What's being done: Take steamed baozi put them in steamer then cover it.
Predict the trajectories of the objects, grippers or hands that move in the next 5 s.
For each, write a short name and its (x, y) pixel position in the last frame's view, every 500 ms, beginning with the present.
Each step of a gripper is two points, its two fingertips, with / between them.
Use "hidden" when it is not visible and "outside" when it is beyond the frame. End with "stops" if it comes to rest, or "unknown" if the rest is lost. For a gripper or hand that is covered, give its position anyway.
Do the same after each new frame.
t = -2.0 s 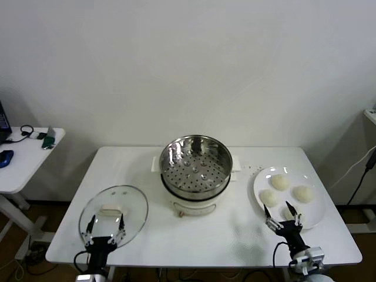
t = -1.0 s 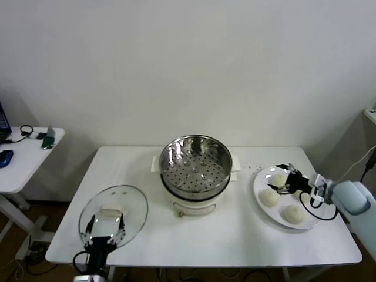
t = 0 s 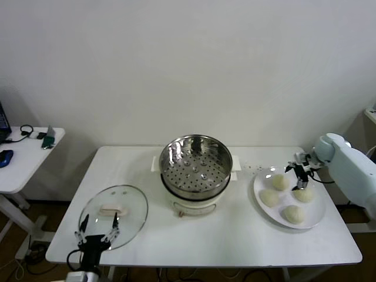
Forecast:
white baozi: (280, 182) (280, 182) (280, 182) (271, 175) (247, 159) (222, 143) (206, 138) (201, 147) (196, 156) stops
robot's left gripper: (88, 216)/(115, 214) (85, 219)/(112, 217) (85, 221)/(112, 218) (84, 222)/(111, 220) (86, 223)/(113, 221) (87, 223)/(114, 221) (86, 224)/(113, 222) (86, 225)/(113, 224) (83, 226)/(111, 224) (85, 225)/(112, 223) (88, 225)/(115, 223)
robot's right gripper: (285, 174)/(292, 192) (278, 175)/(284, 192) (279, 176)/(285, 191) (278, 170)/(285, 185) (256, 137)/(268, 150) (214, 126)/(232, 134) (190, 144)/(208, 147) (188, 156)/(206, 157) (188, 155)/(208, 156) (197, 139)/(217, 146) (243, 146)/(254, 165)

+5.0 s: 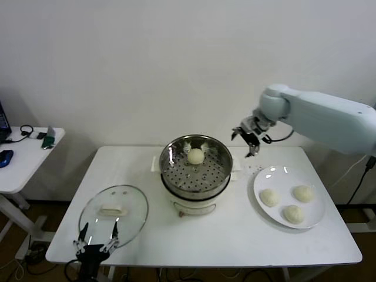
white baozi: (269, 197) (269, 197) (269, 197) (269, 197) (269, 195) (263, 177) (238, 153) (202, 148) (183, 164) (181, 171) (181, 172)
robot's left gripper: (88, 225)/(115, 223) (85, 228)/(113, 226) (85, 228)/(113, 225) (85, 228)/(113, 226) (85, 228)/(113, 226) (89, 228)/(117, 225) (94, 224)/(122, 223) (96, 222)/(123, 220) (94, 219)/(122, 217) (94, 216)/(121, 214) (94, 214)/(121, 212)
robot's right gripper: (243, 146)/(254, 165) (272, 175)/(280, 195) (273, 189)/(280, 208) (268, 190)/(274, 209) (269, 190)/(274, 206) (262, 170)/(266, 186) (233, 136)/(237, 152) (197, 141)/(201, 157) (182, 160)/(186, 176) (182, 164)/(188, 181) (193, 152)/(199, 170)

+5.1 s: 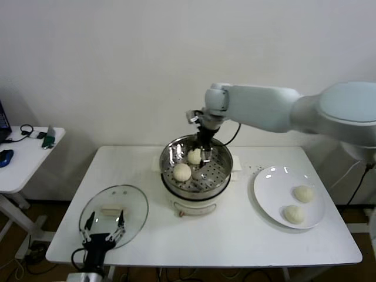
white baozi: (294, 214) (294, 214) (294, 214) (294, 214) (294, 214) (293, 213) (285, 193) (257, 170) (219, 154) (203, 172) (201, 180)
robot's left gripper: (94, 214)/(121, 212) (92, 213)/(120, 211) (92, 217)/(120, 215) (89, 222)/(118, 220) (89, 222)/(117, 220) (89, 220)/(118, 218) (90, 219)/(119, 217) (93, 219)/(121, 217) (92, 222)/(120, 220) (87, 225)/(116, 223) (87, 225)/(115, 223)
robot's right gripper: (200, 150)/(206, 168) (255, 159)/(264, 178) (295, 190)/(305, 211) (294, 202)/(304, 223) (291, 205)/(300, 225) (291, 206)/(299, 223) (281, 188)/(292, 205) (250, 150)/(267, 162) (209, 155)/(229, 160) (195, 177)/(215, 176) (192, 183)/(214, 180)

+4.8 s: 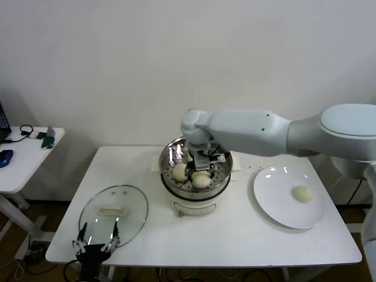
white baozi: (303, 194) (303, 194) (303, 194) (303, 194) (303, 194) (303, 194) (303, 194) (302, 193) (294, 183) (264, 149) (232, 140)
robot's left gripper: (86, 225)/(115, 223) (87, 224)/(116, 222) (88, 223)/(117, 221) (88, 223)/(117, 221) (87, 224)/(116, 222) (87, 224)/(116, 222) (87, 225)/(116, 222) (86, 224)/(115, 222) (88, 224)/(117, 221) (96, 220)/(124, 219) (105, 216)/(134, 217)
robot's right gripper: (193, 182)/(213, 180) (191, 179)/(214, 177) (211, 156)/(233, 165) (271, 153)/(283, 172) (303, 175)/(313, 195) (306, 183)/(315, 203) (301, 185)/(309, 203) (301, 187)/(308, 204) (297, 179)/(302, 195) (269, 140)/(272, 155) (229, 132)/(232, 147)

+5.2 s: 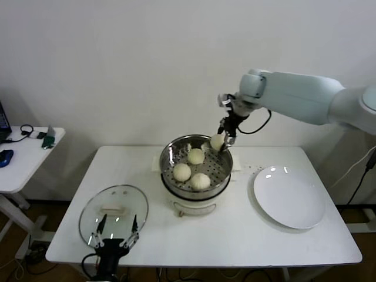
white baozi: (219, 142) (210, 161) (213, 166) stops
robot's left gripper: (106, 216)/(134, 216) (105, 216)/(133, 216) (107, 214)/(135, 215) (107, 211)/(135, 212) (104, 207)/(132, 208) (101, 202)/(130, 203) (99, 200)/(128, 204) (103, 204)/(123, 217) (113, 204)/(117, 220) (112, 199)/(113, 214) (111, 192)/(112, 207)
robot's right gripper: (220, 137)/(222, 152) (211, 155)/(215, 170) (214, 159)/(218, 175) (213, 155)/(218, 173) (215, 136)/(217, 155) (229, 126)/(221, 145) (246, 139)/(232, 153) (279, 159)/(259, 167) (295, 180)/(274, 184) (305, 189)/(283, 192) (305, 195)/(283, 199)

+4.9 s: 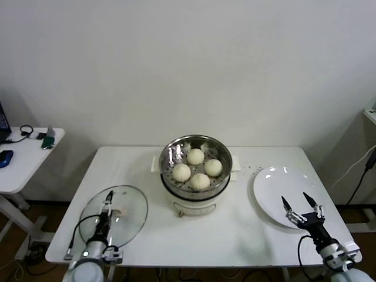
glass lid with cream handle: (113, 217) (113, 217) (112, 216) (105, 207) (97, 198) (106, 184) (140, 164) (173, 159) (194, 160) (196, 163) (195, 163)
robot's left gripper: (111, 193)/(112, 208) (113, 191)/(113, 204) (113, 197)/(113, 202) (111, 197)/(111, 199) (98, 186)/(99, 187) (98, 164)/(98, 166) (136, 144)/(136, 145) (171, 138)/(171, 139) (193, 139)/(193, 141) (195, 142)/(195, 143) (195, 142)/(195, 144)
robot's right gripper: (305, 194)/(283, 197) (306, 199)/(284, 202) (304, 201)/(282, 204) (306, 201)/(283, 204) (305, 197)/(283, 201) (297, 191)/(276, 196) (295, 189)/(274, 194) (299, 191)/(278, 196) (303, 193)/(282, 197) stops

